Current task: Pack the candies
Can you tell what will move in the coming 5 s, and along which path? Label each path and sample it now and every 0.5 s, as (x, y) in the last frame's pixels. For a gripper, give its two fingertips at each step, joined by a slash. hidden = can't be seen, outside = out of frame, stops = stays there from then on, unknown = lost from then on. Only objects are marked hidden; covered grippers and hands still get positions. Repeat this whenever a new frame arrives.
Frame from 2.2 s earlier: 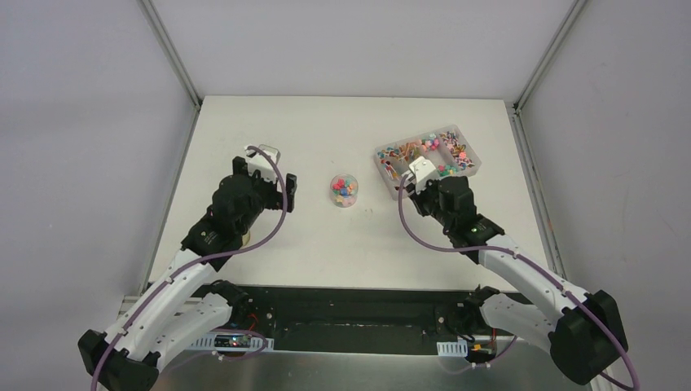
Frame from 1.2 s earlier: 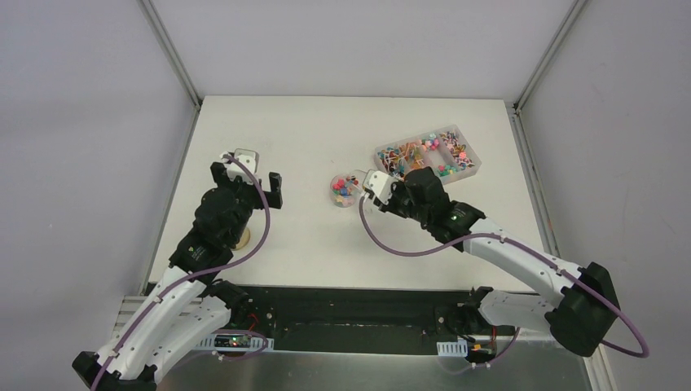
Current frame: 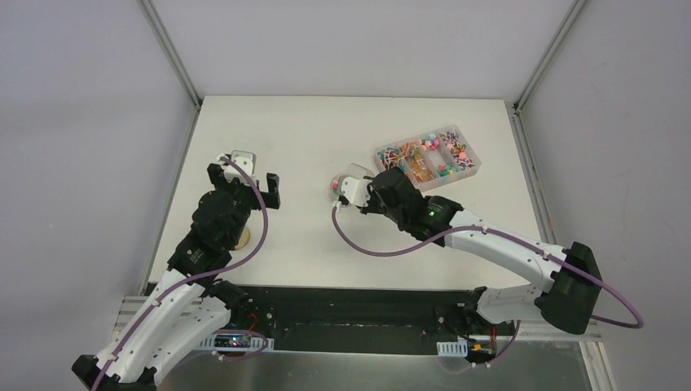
clear plastic scoop: (363, 179) hidden hidden hidden hidden hidden (402, 176) (407, 174) (411, 172) (415, 170) (418, 168)
robot's right gripper: (377, 190)/(379, 183) (403, 172)/(408, 166) (416, 182)/(421, 177) (414, 183)/(419, 178) (409, 181)/(414, 177) (411, 186)/(417, 182) (414, 190)/(419, 187) (417, 192)/(423, 189) (417, 193)/(423, 190) (422, 186)/(428, 184) (423, 185)/(429, 182)

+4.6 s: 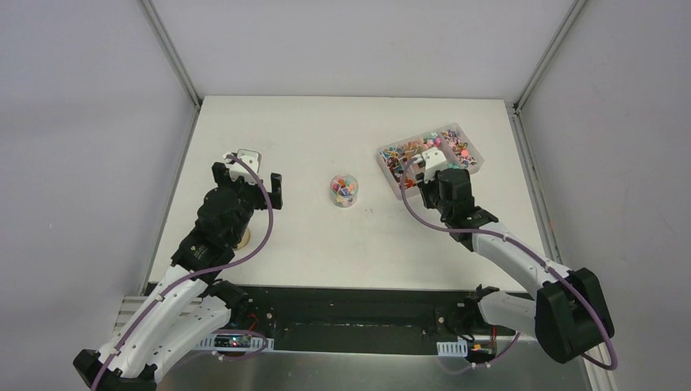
clear plastic scoop: (417, 170) (419, 167) (413, 162) (401, 163) (380, 175) (367, 182) (362, 186) (364, 185) (369, 178) hidden hidden
robot's right gripper: (422, 186)/(428, 183) (424, 185)/(430, 182) (423, 181)/(429, 178) (414, 184)/(420, 180) (396, 187)/(400, 181) (384, 195)/(387, 189) (383, 198)/(385, 191) (385, 198)/(386, 191) (392, 181)/(394, 174) (415, 177)/(419, 171) (420, 185)/(425, 180)

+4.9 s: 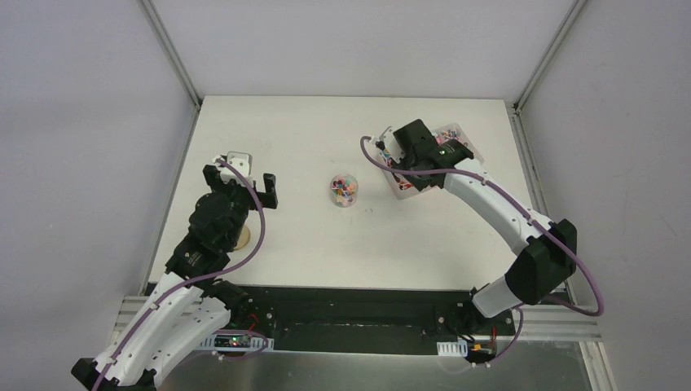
clear plastic scoop: hidden hidden hidden (410, 177) (403, 175) (404, 175) (407, 175) (411, 175) (404, 174) (393, 172) (377, 176)
robot's right gripper: (419, 180)/(424, 175) (420, 186)/(425, 181) (415, 183)/(419, 178) (418, 190)/(423, 185) (419, 194)/(425, 190) (418, 194)/(423, 191) (418, 195)/(424, 192) (422, 191)/(428, 188) (420, 184)/(426, 180) (417, 187)/(422, 182) (402, 189)/(406, 183)

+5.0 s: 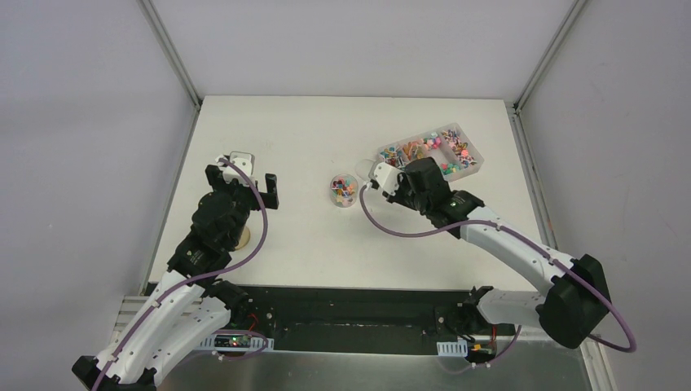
clear plastic scoop: (376, 177) (366, 184) (364, 184) (364, 180) (368, 173) (367, 167) (362, 161) (357, 154) (351, 147) stops
robot's left gripper: (238, 169)/(275, 175) (237, 169)/(274, 175) (237, 169)/(274, 175) (237, 169)/(274, 175) (237, 169)/(274, 175) (236, 169)/(273, 175) (236, 169)/(273, 175) (236, 170)/(273, 176) (239, 170)/(276, 176) (242, 172)/(278, 178) (245, 183)/(280, 184)
robot's right gripper: (401, 190)/(404, 183) (394, 195)/(395, 188) (389, 193)/(390, 187) (388, 193)/(389, 186) (390, 187)/(392, 180) (387, 189)/(391, 184) (379, 180)/(383, 176) (363, 154)/(368, 150) (351, 155)/(362, 147) (345, 138)/(369, 122) (370, 158)/(398, 147)

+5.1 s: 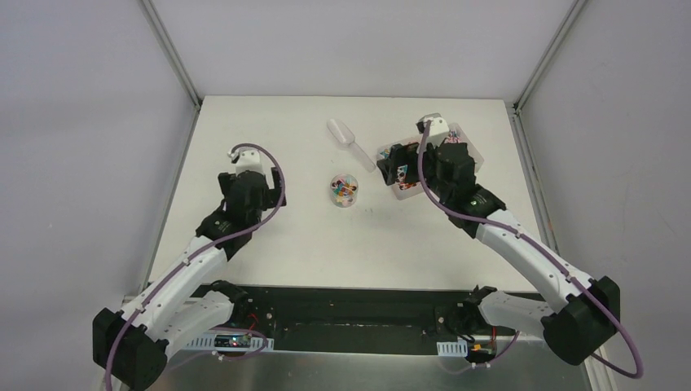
gold jar lid: hidden (236, 237) (236, 237) (234, 240) (230, 245) (230, 245) (233, 243) (241, 239) (249, 235) (255, 233) (255, 233)
robot's left gripper: (242, 188)/(276, 185) (229, 215)/(255, 198) (234, 222)/(254, 204) (230, 233)/(251, 211) (223, 241)/(244, 218) (222, 247)/(243, 223) (227, 241)/(247, 220) (248, 230)/(271, 215) (245, 222)/(270, 205) (241, 231)/(268, 215) (241, 238)/(267, 221)
robot's right gripper: (379, 161)/(408, 153) (390, 173)/(420, 168) stops

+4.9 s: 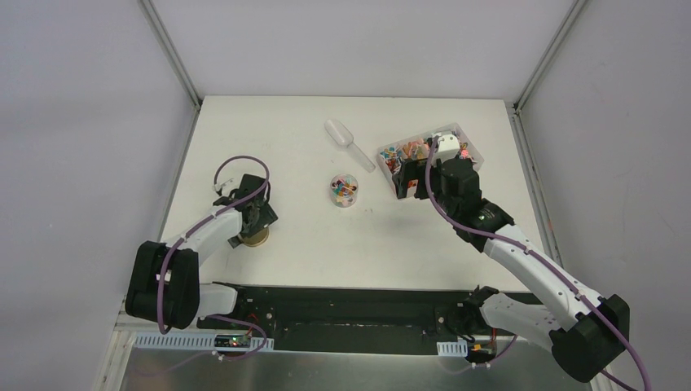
gold jar lid: (255, 233) (256, 230) (275, 190) (322, 177) (343, 182) stops
robot's left gripper: (240, 238)/(267, 221) (244, 234)/(267, 221) (262, 190)/(288, 182) (310, 171)/(336, 173) (332, 174)/(357, 179) (334, 176)/(359, 182) (336, 178)/(361, 184) (334, 181)/(360, 188) (334, 178)/(363, 185) (321, 152)/(347, 151) (316, 178)/(335, 175)
robot's right gripper: (394, 176)/(424, 170) (394, 176)/(424, 170) (394, 177)/(424, 172) (399, 173)/(431, 168) (408, 170)/(440, 167) (410, 169)/(443, 166) (410, 169)/(443, 166) (410, 169)/(443, 166) (408, 170)/(440, 167) (389, 174)/(413, 171) (365, 188)/(367, 188)

